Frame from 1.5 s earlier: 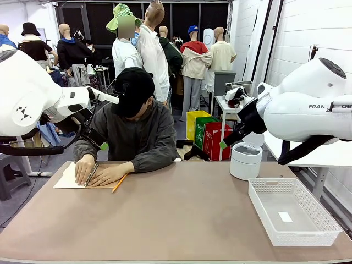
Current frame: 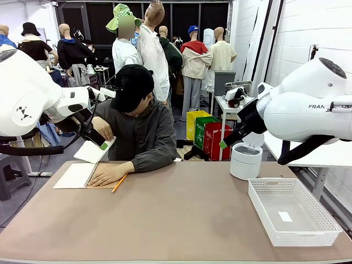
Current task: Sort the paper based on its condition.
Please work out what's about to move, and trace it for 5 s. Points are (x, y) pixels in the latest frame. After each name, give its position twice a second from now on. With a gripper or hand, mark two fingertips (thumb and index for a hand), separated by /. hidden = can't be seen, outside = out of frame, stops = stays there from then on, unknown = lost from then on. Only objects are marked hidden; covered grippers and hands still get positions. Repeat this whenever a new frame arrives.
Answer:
white sheet of paper: (95, 150) (94, 151) (93, 153) (93, 155) (101, 158) (109, 160) (109, 159) (106, 157) (103, 155) (106, 156) (109, 155)
hand on the left: (109, 136)/(112, 140) (104, 141)/(105, 145) (99, 146)/(98, 150) (95, 150)/(94, 154) (100, 152)/(100, 156) (104, 153)/(105, 159) (104, 153)/(106, 158) (104, 152)/(105, 157) (102, 151)/(102, 157) stops
hand on the right: (95, 174)/(89, 184) (95, 173)/(89, 183) (96, 172)/(90, 182) (98, 170)/(92, 179) (101, 161)/(97, 168) (105, 152)/(102, 157) (109, 149)/(102, 154) (113, 146)/(101, 152) (112, 144)/(98, 157) (109, 153)/(103, 156) (109, 149)/(104, 154)

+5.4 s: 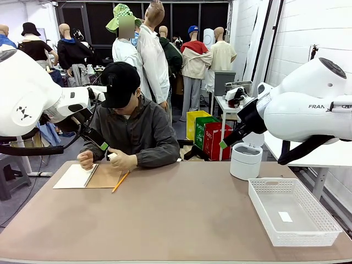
white sheet of paper: (114, 158) (117, 161) (155, 180) (167, 198) (177, 213) stops
orange pencil: (120, 182) (120, 182) (120, 182) (120, 182) (121, 182) (119, 174) (96, 154) (67, 158) (70, 169) stops
hand on the left: (89, 154)/(88, 158) (96, 154)/(97, 160) (101, 155)/(101, 158) (102, 154)/(102, 158) (103, 154)/(102, 158) (104, 154)/(102, 159) (97, 155)/(96, 161) (75, 164)/(78, 169) (78, 177)/(81, 181) stops
hand on the right: (109, 149)/(110, 160) (113, 160)/(114, 163) (153, 176)/(144, 182) (142, 174)/(132, 177) (132, 173)/(123, 173) (123, 169)/(119, 171) (105, 151)/(101, 159) (89, 171)/(83, 180) stops
robot's right gripper: (236, 137)/(221, 146) (236, 137)/(221, 146) (236, 137)/(221, 146) (236, 137)/(221, 146) (236, 137)/(221, 146) (236, 137)/(221, 146) (232, 141)/(218, 151) (214, 156)/(201, 168) (205, 167)/(192, 179) (205, 166)/(192, 178) (196, 179)/(184, 192)

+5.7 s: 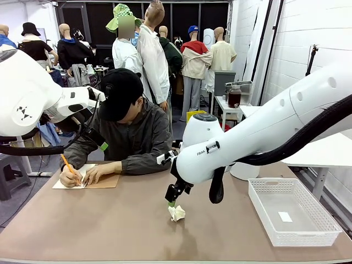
white sheet of paper: (177, 213) (177, 213) (177, 213) (177, 213) (178, 214) (178, 215) (178, 215) (189, 193) (221, 154) (226, 148) (229, 146)
orange pencil: (70, 169) (64, 169) stops
robot's right gripper: (186, 193)/(171, 205) (185, 202)/(169, 213) (184, 207)/(167, 217) (183, 209)/(166, 219) (181, 213)/(170, 219) (178, 214)/(172, 217) (176, 215)/(174, 216) (186, 196)/(184, 197) (218, 155)/(216, 156) (224, 149)/(222, 150) (228, 146)/(226, 147)

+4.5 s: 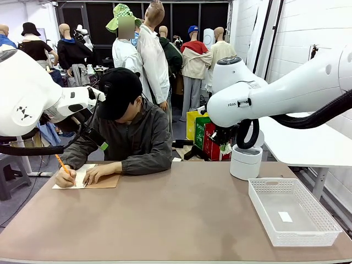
white sheet of paper: (226, 148) (229, 146) (238, 140) (243, 142) (246, 144) (246, 144) (246, 146) hidden hidden hidden hidden
robot's right gripper: (224, 149)/(222, 150) (228, 146)/(226, 147) (236, 141)/(235, 141) (240, 141)/(238, 141) (247, 144)/(245, 144) (246, 144)/(245, 144) (248, 145)/(243, 146) (253, 144)/(238, 145) (253, 142)/(235, 143) (254, 142)/(235, 143) (246, 140)/(228, 142)

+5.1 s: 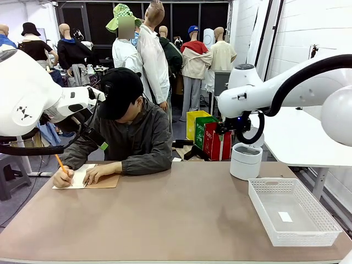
hand on the left: (69, 179)/(71, 181) (67, 179)/(70, 182) (67, 179)/(70, 182) (68, 179)/(70, 182) (66, 179)/(69, 181) (66, 179)/(69, 181) (65, 179)/(68, 181) (65, 179)/(67, 181) stops
robot's right gripper: (241, 139)/(223, 140) (224, 140)/(207, 145) (223, 145)/(211, 153) (221, 143)/(209, 151) (209, 132)/(198, 142) (212, 131)/(203, 142) stops

